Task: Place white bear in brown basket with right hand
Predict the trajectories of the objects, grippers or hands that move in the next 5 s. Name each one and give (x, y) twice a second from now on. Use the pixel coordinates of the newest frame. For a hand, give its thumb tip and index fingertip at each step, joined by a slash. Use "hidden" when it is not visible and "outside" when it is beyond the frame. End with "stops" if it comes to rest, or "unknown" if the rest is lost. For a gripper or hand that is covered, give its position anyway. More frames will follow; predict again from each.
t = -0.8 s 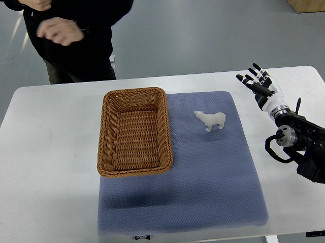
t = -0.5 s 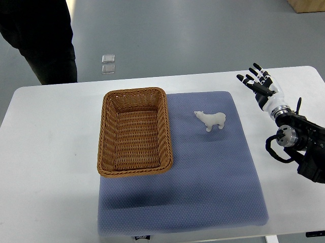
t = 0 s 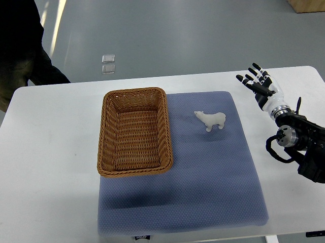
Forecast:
white toy bear: (211, 120) (211, 120) (211, 120) (211, 120) (211, 120) (211, 120) (210, 120) (210, 119) (208, 118) (189, 94) (146, 95)
black and white robot hand: (246, 85)/(237, 76) (245, 85)/(235, 76) (238, 91)/(227, 84) (215, 100)/(221, 73) (216, 104)/(215, 72) (215, 112)/(212, 85) (215, 120)/(208, 98) (214, 124)/(206, 107) (214, 122)/(206, 108) (195, 98)/(187, 86) (153, 98)/(142, 86)

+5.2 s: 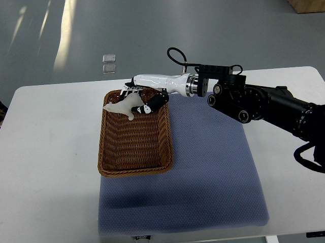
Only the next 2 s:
white toy bear: (125, 106) (135, 117) (132, 116) (129, 114) (127, 113)
black and white robot hand: (133, 109)/(121, 97) (144, 118)/(122, 94) (181, 102)/(164, 84) (218, 87)/(205, 73) (248, 74)/(239, 65)

